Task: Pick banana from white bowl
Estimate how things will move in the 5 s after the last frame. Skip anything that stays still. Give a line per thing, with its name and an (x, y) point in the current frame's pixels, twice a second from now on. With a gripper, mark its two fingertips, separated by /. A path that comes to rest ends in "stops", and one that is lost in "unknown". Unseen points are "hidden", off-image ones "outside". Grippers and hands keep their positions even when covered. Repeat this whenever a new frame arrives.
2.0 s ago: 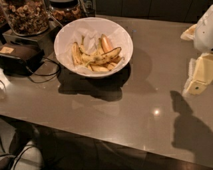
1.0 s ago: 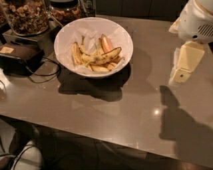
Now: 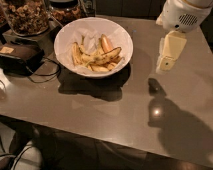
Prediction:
robot gripper: (161, 73)/(157, 23) (152, 63)/(149, 15) (144, 55)/(141, 7) (136, 51)/(132, 4) (125, 48)/(120, 5) (120, 50)/(114, 11) (116, 51)/(111, 17) (114, 52)/(111, 24) (112, 54)/(109, 30) (110, 56)/(107, 34) (109, 58)/(105, 37)

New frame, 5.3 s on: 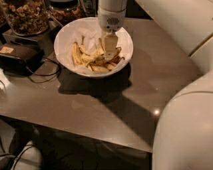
spotted yellow banana: (101, 58) (101, 58) (101, 58) (101, 58) (101, 58) (102, 58) (102, 55) (103, 49) (104, 45) (103, 45) (102, 45)
robot gripper: (109, 59)/(104, 39) (107, 61)/(104, 42) (106, 64)/(103, 45) (107, 64)/(106, 51) (108, 64)/(107, 53) (108, 64)/(107, 54) (109, 61)/(109, 50) (111, 56)/(110, 45) (113, 52)/(112, 41) (113, 53)/(111, 41) (113, 54)/(111, 41)

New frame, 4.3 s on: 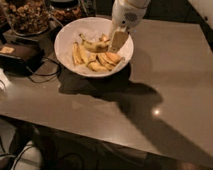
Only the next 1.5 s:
spotted yellow banana: (103, 45) (102, 45) (100, 47) (98, 49)
robot gripper: (112, 52)/(111, 41) (113, 54)/(111, 41) (112, 56)/(110, 43) (111, 58)/(110, 44)

